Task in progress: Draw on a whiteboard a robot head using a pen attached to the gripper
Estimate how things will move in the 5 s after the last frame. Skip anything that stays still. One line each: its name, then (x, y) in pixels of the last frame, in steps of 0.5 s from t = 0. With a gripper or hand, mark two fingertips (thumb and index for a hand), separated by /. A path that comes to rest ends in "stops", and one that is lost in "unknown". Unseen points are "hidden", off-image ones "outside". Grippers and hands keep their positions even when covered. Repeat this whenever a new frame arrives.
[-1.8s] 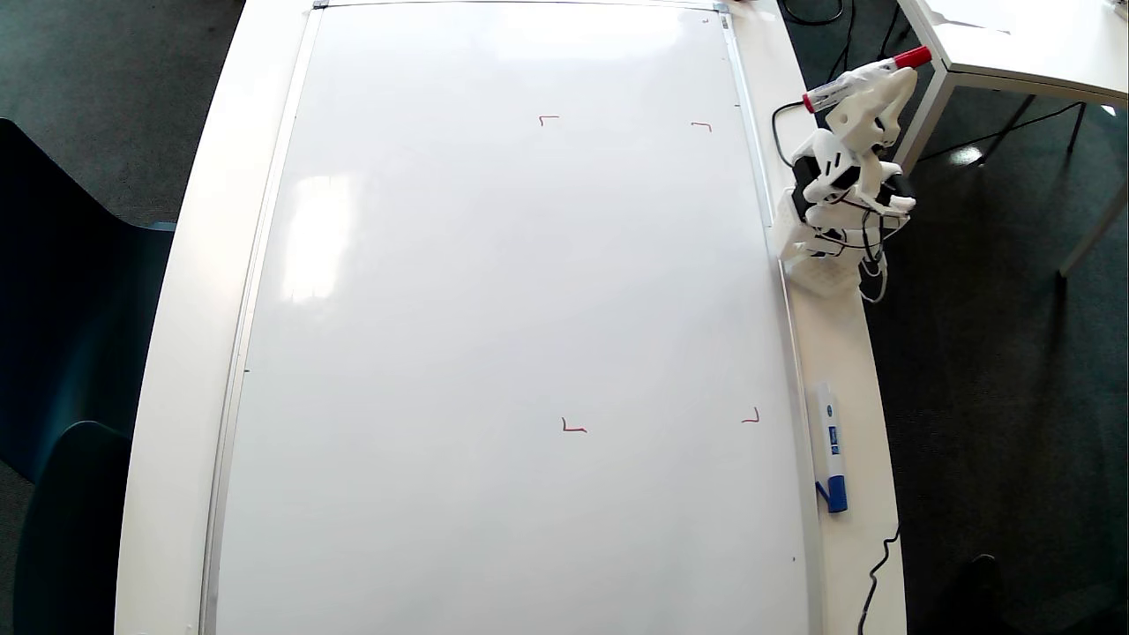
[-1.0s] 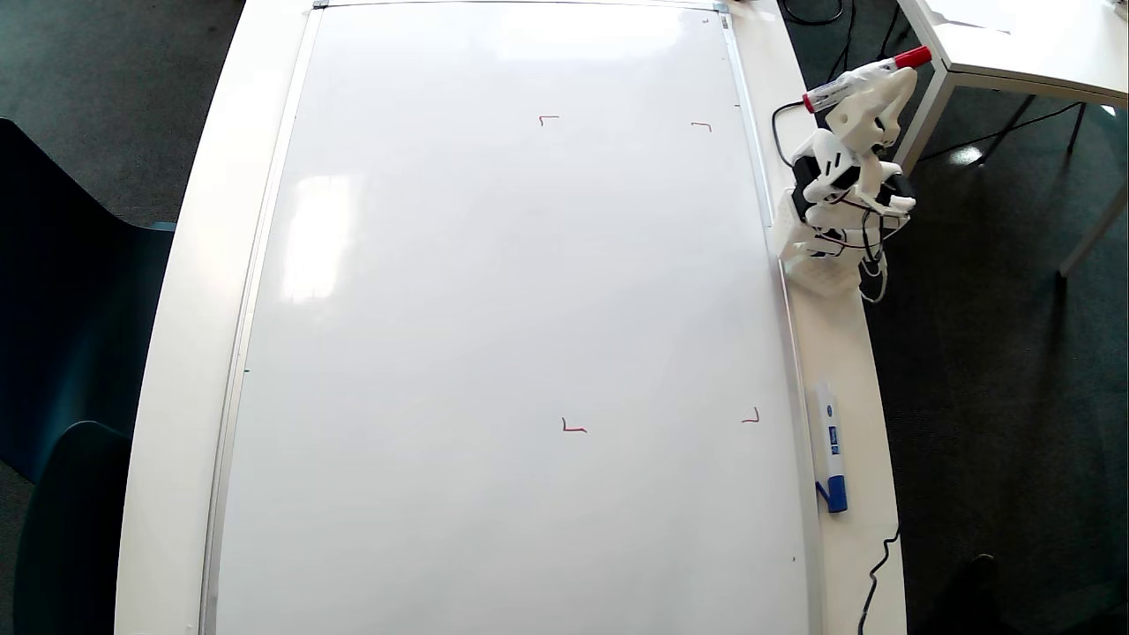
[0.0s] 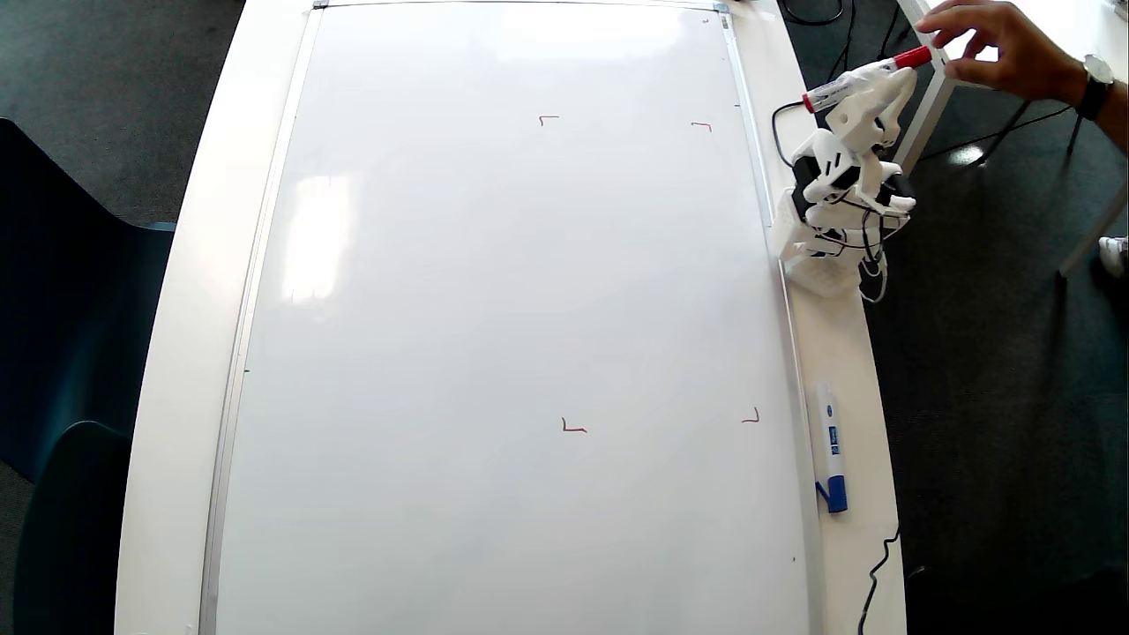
white marker with red tip: (859, 81) (859, 81) (859, 81) (798, 88) (740, 109) (693, 183) (650, 231) (630, 262) (630, 272) stops
human hand: (946, 65)/(917, 28) (940, 55)/(930, 39) (993, 633)/(967, 633) (945, 633)/(918, 633) (906, 633)/(878, 631) (926, 633)/(898, 628) (1018, 633)/(990, 623) outside outside outside outside
gripper: (913, 70)/(913, 70) (913, 70)/(913, 70) (913, 70)/(913, 70) (875, 60)/(875, 60) (711, 100)/(711, 100) (654, 181)/(654, 181) (605, 247)/(605, 247) (577, 274)/(577, 274) (587, 283)/(587, 283) (590, 292)/(590, 292) (581, 289)/(581, 289)

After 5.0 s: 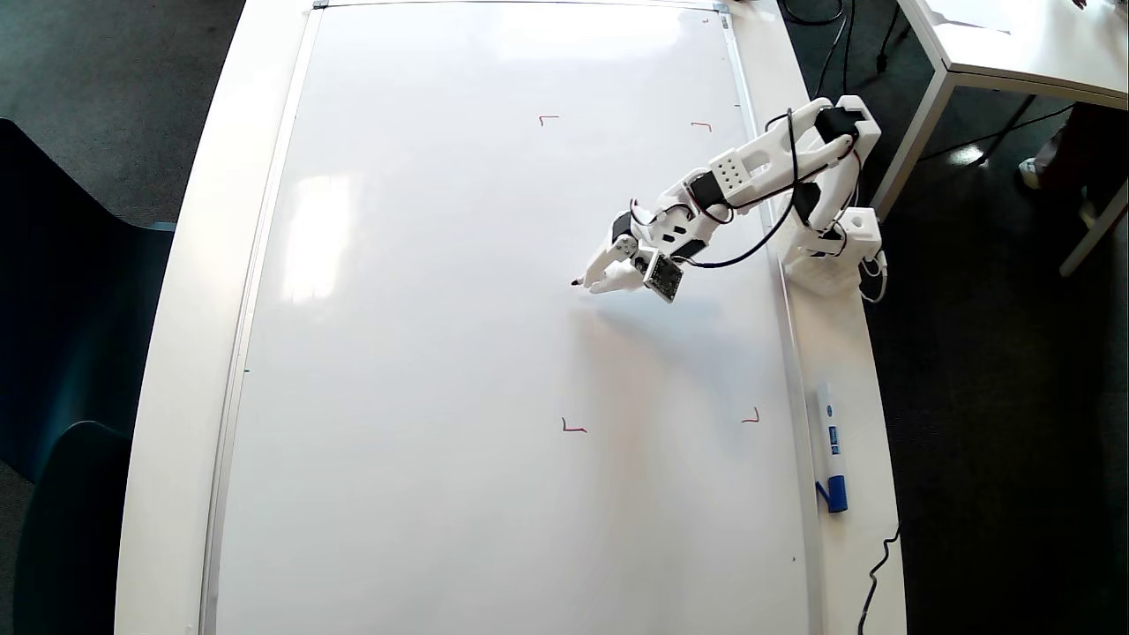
white marker with red tip: (624, 277) (602, 285) (585, 291) (612, 289) (654, 282) (687, 273) (702, 266) (701, 241) (702, 198) (707, 175) (699, 167)
gripper: (581, 289)/(581, 289) (543, 303)/(543, 303) (538, 304)/(538, 304) (563, 301)/(563, 301) (609, 297)/(609, 297) (643, 288)/(643, 288) (664, 285)/(664, 284) (661, 263)/(661, 263) (658, 218)/(658, 218) (661, 188)/(661, 188) (655, 183)/(655, 183)

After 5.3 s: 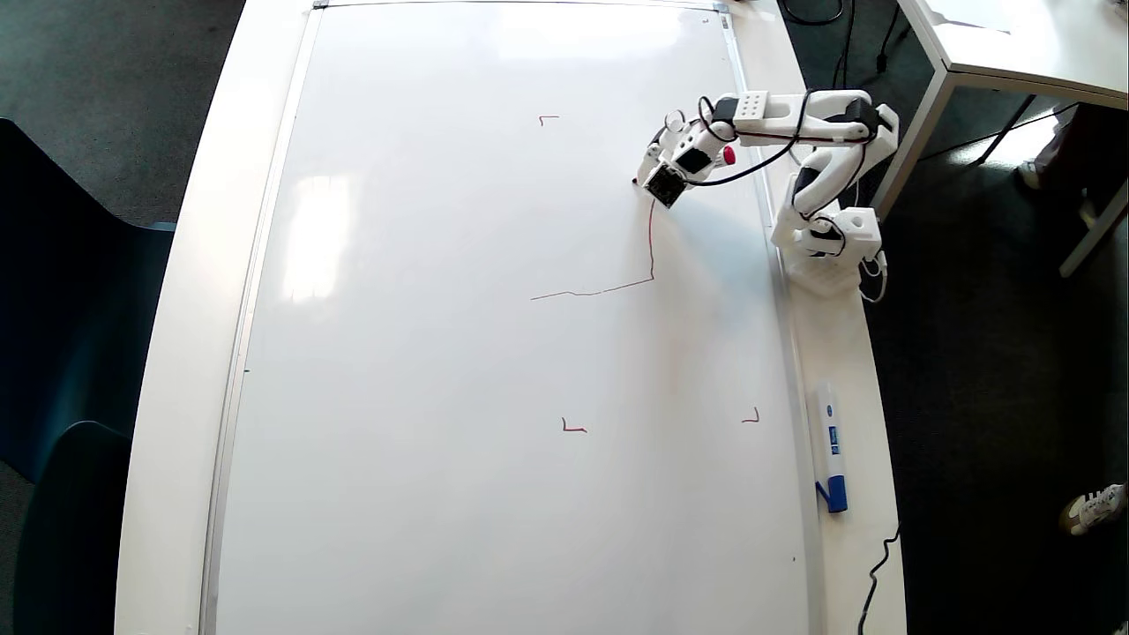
white marker with red tip: (683, 168) (637, 169) (607, 171) (599, 172) (592, 188) (586, 221) (581, 257) (584, 284) (584, 293) (607, 252) (614, 254)
gripper: (634, 186)/(634, 186) (589, 189)/(589, 189) (555, 188)/(555, 188) (549, 186)/(549, 186) (545, 204)/(545, 204) (538, 244)/(538, 244) (533, 281)/(533, 281) (539, 304)/(539, 304) (536, 309)/(536, 308) (559, 267)/(559, 266) (569, 267)/(569, 267)

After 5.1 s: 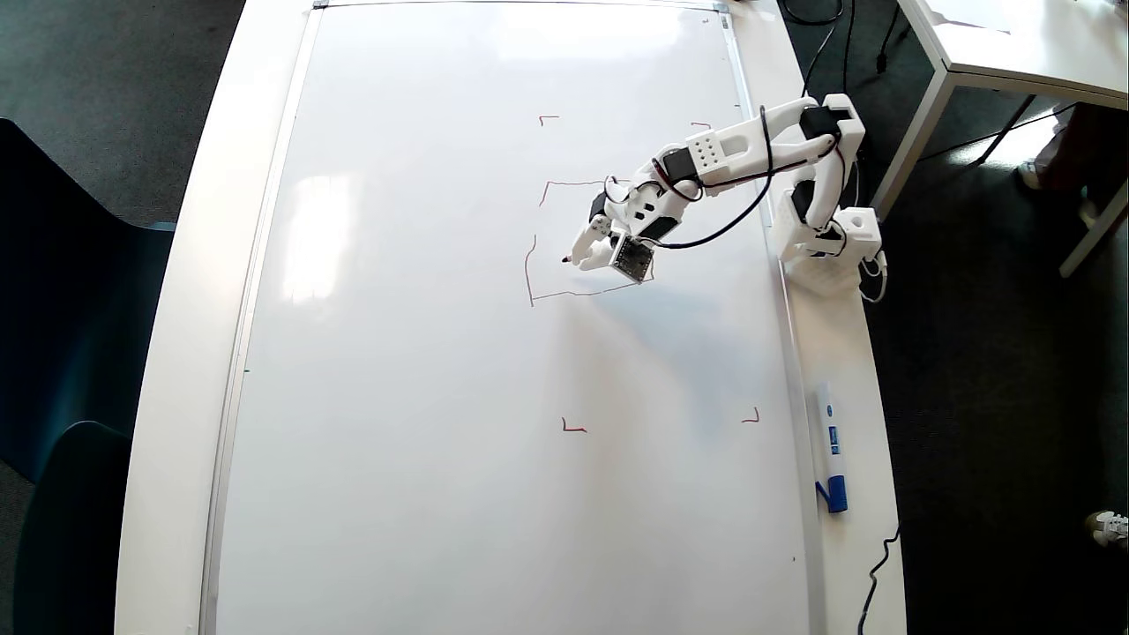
white marker with red tip: (616, 254) (605, 259) (605, 266) (605, 266) (619, 265) (634, 264) (637, 251) (635, 236) (631, 235) (612, 235) (604, 243)
gripper: (569, 267)/(569, 267) (558, 274)/(558, 274) (560, 285)/(560, 285) (560, 285)/(560, 285) (577, 285)/(577, 285) (597, 282)/(597, 282) (593, 265)/(593, 265) (591, 256)/(591, 256) (591, 255)/(591, 255) (561, 255)/(561, 255) (557, 263)/(557, 262)

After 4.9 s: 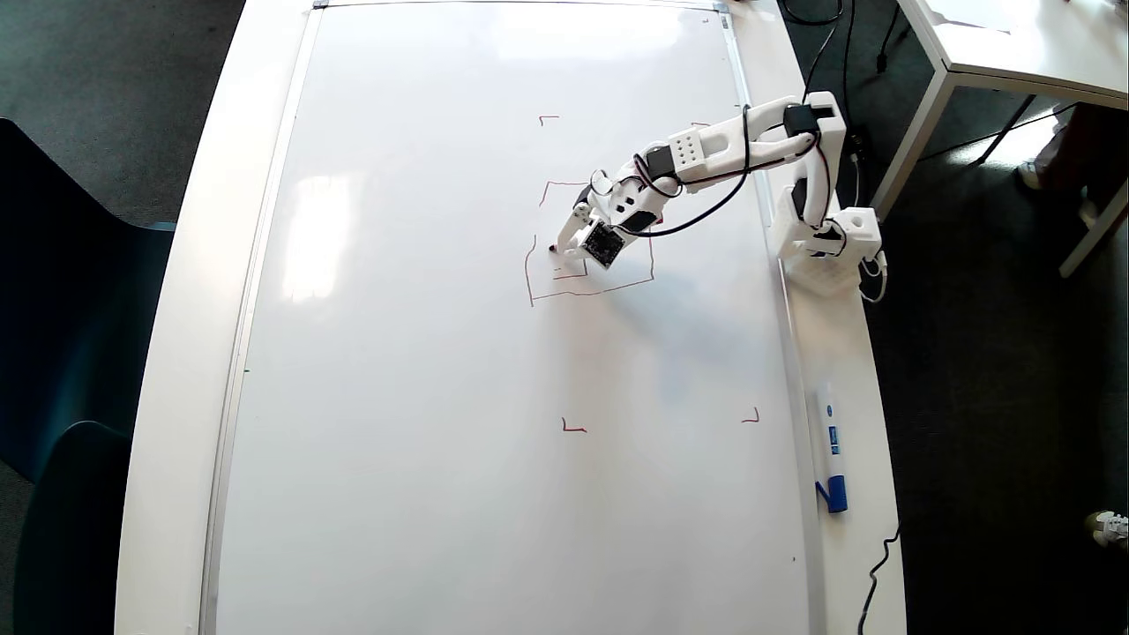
white marker with red tip: (603, 236) (607, 270) (607, 243) (615, 221) (616, 208) (619, 208) (623, 208) (633, 208) (649, 210) (645, 201) (635, 189)
gripper: (556, 256)/(556, 256) (562, 288)/(562, 288) (552, 266)/(552, 266) (568, 233)/(568, 233) (563, 220)/(563, 220) (569, 225)/(570, 225) (569, 225)/(570, 225) (578, 227)/(578, 227) (603, 228)/(603, 227) (605, 205)/(605, 205) (591, 202)/(591, 202)

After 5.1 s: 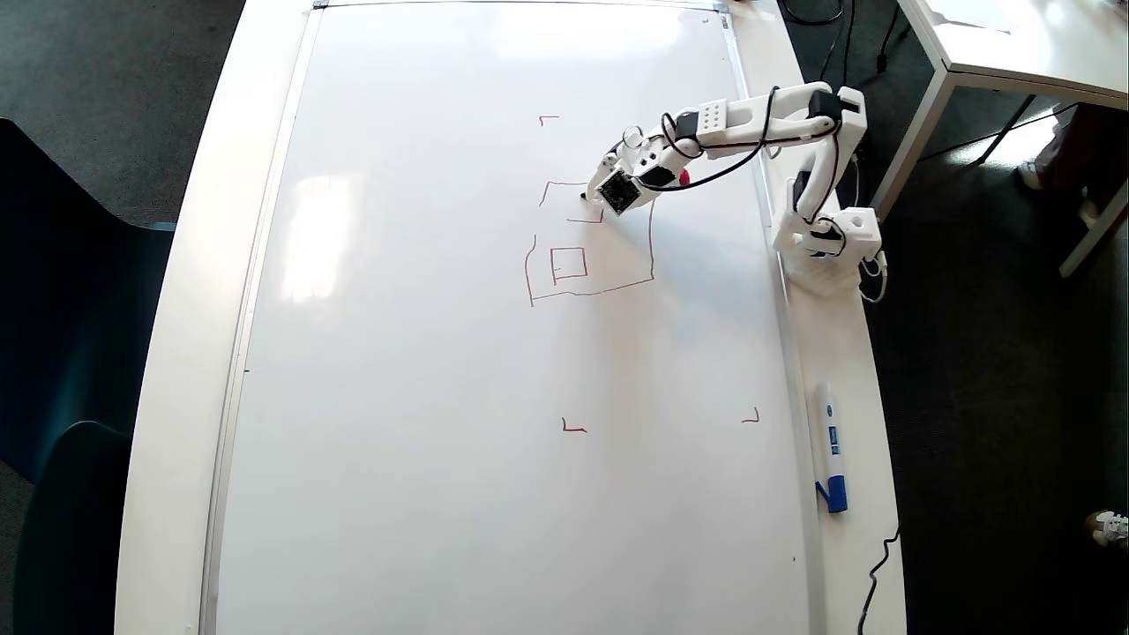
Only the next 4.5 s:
white marker with red tip: (633, 187) (620, 196) (634, 209) (656, 223) (661, 237) (660, 241) (664, 234) (670, 225) (676, 215) (682, 224)
gripper: (582, 200)/(582, 200) (567, 204)/(567, 204) (565, 231)/(565, 230) (598, 233)/(598, 233) (613, 255)/(613, 255) (611, 262)/(611, 262) (610, 255)/(610, 255) (608, 235)/(608, 235) (627, 234)/(627, 234) (634, 242)/(634, 242)

